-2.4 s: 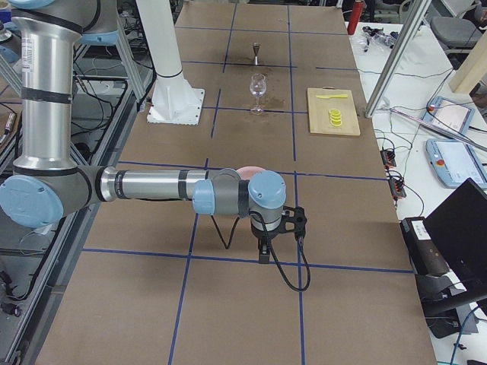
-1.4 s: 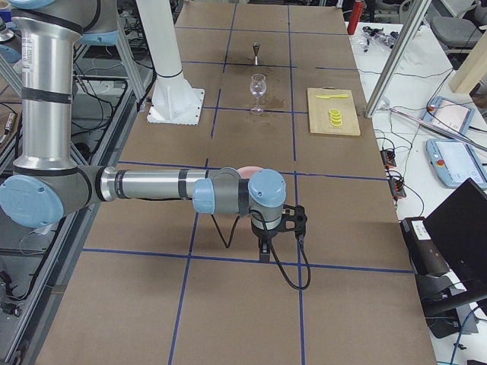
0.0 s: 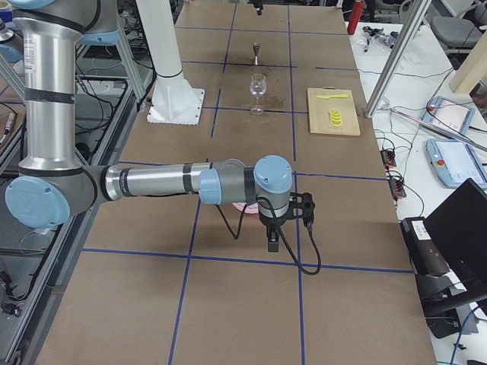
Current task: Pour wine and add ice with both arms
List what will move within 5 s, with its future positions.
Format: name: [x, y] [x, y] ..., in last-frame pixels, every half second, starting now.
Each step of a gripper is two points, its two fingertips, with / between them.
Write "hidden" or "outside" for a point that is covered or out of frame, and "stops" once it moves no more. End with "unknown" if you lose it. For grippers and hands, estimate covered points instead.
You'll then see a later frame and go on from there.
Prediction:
robot's left gripper: [259, 14]/[257, 19] [248, 26]/[248, 32] [238, 35]/[239, 42] [235, 39]/[236, 47] [238, 49]/[238, 57] [240, 54]/[240, 62] [245, 53]/[245, 61] [248, 52]/[250, 60] [253, 54]/[255, 61] stops
robot's right gripper: [273, 219]/[274, 246] [274, 219]/[274, 245] [279, 212]/[280, 239] [280, 208]/[280, 234] [282, 192]/[280, 217] [280, 178]/[277, 202] [278, 168]/[274, 191] [276, 162]/[272, 185] stops

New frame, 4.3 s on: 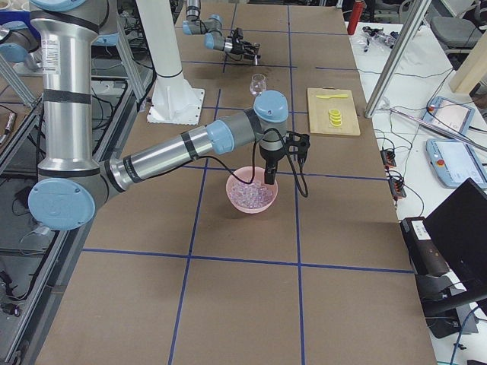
steel jigger: [256, 54] [256, 54] [256, 54] [256, 54] [256, 54] [256, 53] [256, 52] [258, 49] [261, 45] [266, 43] [271, 41]
robot's left gripper: [255, 52]/[257, 59] [256, 55]/[258, 62] [257, 55]/[258, 62] [257, 55]/[259, 61] [258, 56]/[259, 60] [258, 57]/[259, 59] [258, 56]/[259, 57] [259, 53]/[260, 55] [264, 49]/[264, 50] [270, 45]/[271, 47] [276, 44]/[276, 46]

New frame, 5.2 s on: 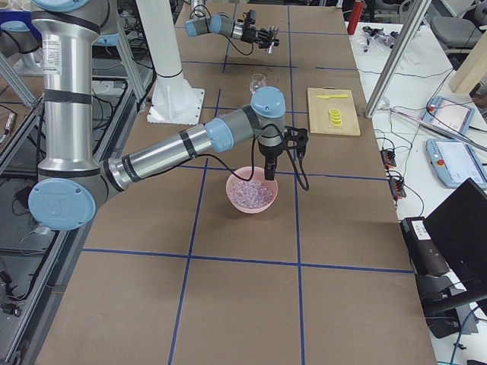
steel jigger: [272, 40] [271, 45] [269, 49] [268, 52] [266, 53] [262, 53] [259, 53] stops
robot's left gripper: [276, 45]/[276, 47] [274, 51]/[274, 54] [273, 56]/[272, 59] [272, 60]/[272, 62] [272, 59]/[271, 62] [268, 61]/[266, 64] stops

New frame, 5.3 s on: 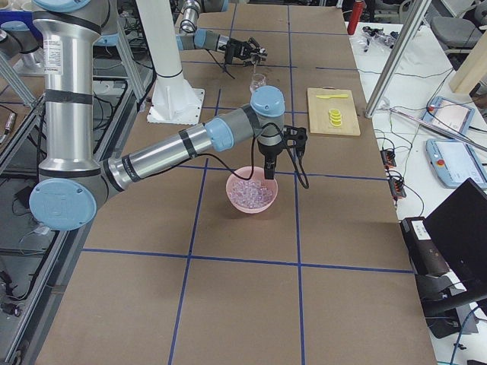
steel jigger: [256, 55] [256, 54] [256, 53] [256, 52] [257, 50] [259, 49] [260, 48] [262, 48] [264, 47] [266, 42] [268, 38]
robot's left gripper: [265, 58]/[264, 62] [265, 56]/[264, 60] [265, 55]/[265, 59] [266, 55]/[265, 58] [266, 54]/[265, 58] [267, 54]/[266, 58] [267, 52]/[266, 56] [268, 53]/[267, 56] [272, 53]/[271, 56] [275, 48]/[274, 51] [273, 43]/[273, 45]
robot's right gripper: [274, 155]/[271, 177] [274, 155]/[271, 177] [274, 154]/[271, 177] [273, 154]/[271, 177] [274, 154]/[271, 177] [274, 154]/[271, 176] [274, 152]/[272, 175] [274, 152]/[272, 174] [273, 153]/[271, 174] [270, 155]/[268, 175] [266, 160]/[264, 180]

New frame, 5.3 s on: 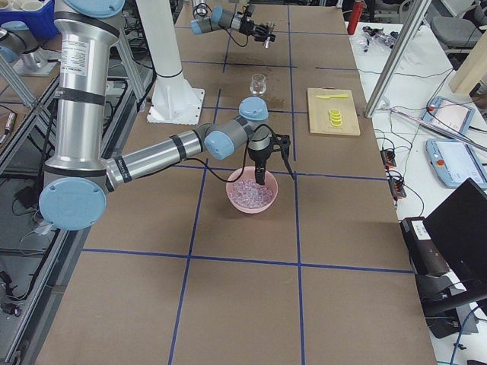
steel jigger: [269, 35] [269, 27] [269, 25] [269, 23] [268, 23] [268, 22] [268, 22] [268, 23] [267, 25] [266, 28] [263, 36]
clear ice cube: [253, 194] [253, 194] [253, 194] [253, 194] [253, 194] [253, 193] [253, 193] [254, 188] [255, 179] [256, 171] [256, 163]
robot's left gripper: [272, 41]/[272, 43] [272, 33]/[272, 35] [272, 30]/[271, 32] [272, 30]/[272, 31] [272, 29]/[272, 31] [272, 29]/[271, 31] [271, 28]/[271, 30] [271, 29]/[270, 30] [270, 31]/[269, 32] [268, 33]/[268, 35] [265, 37]/[265, 39]
robot's right gripper: [264, 164]/[262, 183] [261, 174]/[260, 193] [261, 178]/[259, 197] [256, 179]/[253, 198] [255, 183]/[252, 198] [254, 186]/[253, 199] [254, 191]/[253, 195] [253, 183]/[252, 188] [256, 176]/[255, 181] [257, 167]/[256, 172] [256, 160]/[256, 165]

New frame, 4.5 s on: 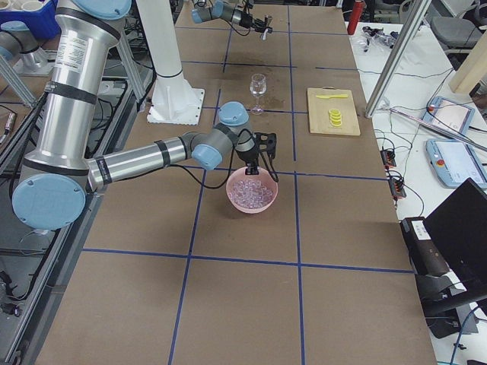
steel jigger: [266, 27] [263, 35] [259, 43] [259, 46] [258, 49] [258, 52] stops
clear ice cube: [256, 171] [256, 163] [256, 155] [255, 153] stops
robot's left gripper: [268, 33]/[269, 35] [265, 37]/[265, 39] [262, 47]/[262, 48] [261, 51]/[261, 53] [261, 54]/[261, 55] [261, 55]/[261, 56] [261, 55]/[261, 56] [260, 54]/[261, 57] [259, 52]/[259, 59] [258, 51]/[257, 59] [255, 50]/[254, 58]
robot's right gripper: [257, 167]/[256, 172] [256, 160]/[256, 165] [256, 154]/[255, 159] [255, 150]/[254, 155] stops

